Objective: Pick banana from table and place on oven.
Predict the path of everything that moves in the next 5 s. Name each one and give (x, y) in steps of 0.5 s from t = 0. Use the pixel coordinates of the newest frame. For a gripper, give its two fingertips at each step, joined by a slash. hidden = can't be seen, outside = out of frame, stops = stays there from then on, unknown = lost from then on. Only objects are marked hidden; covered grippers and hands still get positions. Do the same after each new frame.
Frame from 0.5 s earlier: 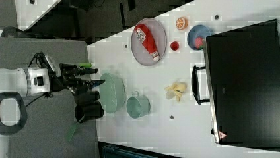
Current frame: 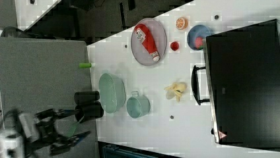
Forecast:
peeled yellow toy banana: (176, 90) (176, 90) (176, 90) (176, 90) (176, 90) (176, 90) (169, 90) (139, 86) (132, 84) (163, 89) (207, 96)
black two-finger robot gripper: (80, 111)/(91, 132) (108, 102)/(118, 121) (136, 93)/(146, 110) (161, 84)/(171, 99) (166, 85)/(174, 97) (171, 87)/(177, 95) (167, 87)/(172, 92) (136, 84)/(141, 89) (127, 82)/(133, 88) (158, 86)/(165, 93) (201, 92)/(209, 100)

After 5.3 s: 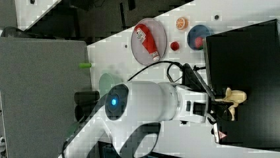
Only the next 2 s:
peeled yellow toy banana: (232, 100) (227, 98) (224, 98) stops
black two-finger robot gripper: (226, 96)/(234, 103) (212, 85)/(227, 102) (180, 82)/(198, 104) (120, 91)/(135, 110) (60, 101)/(72, 117)

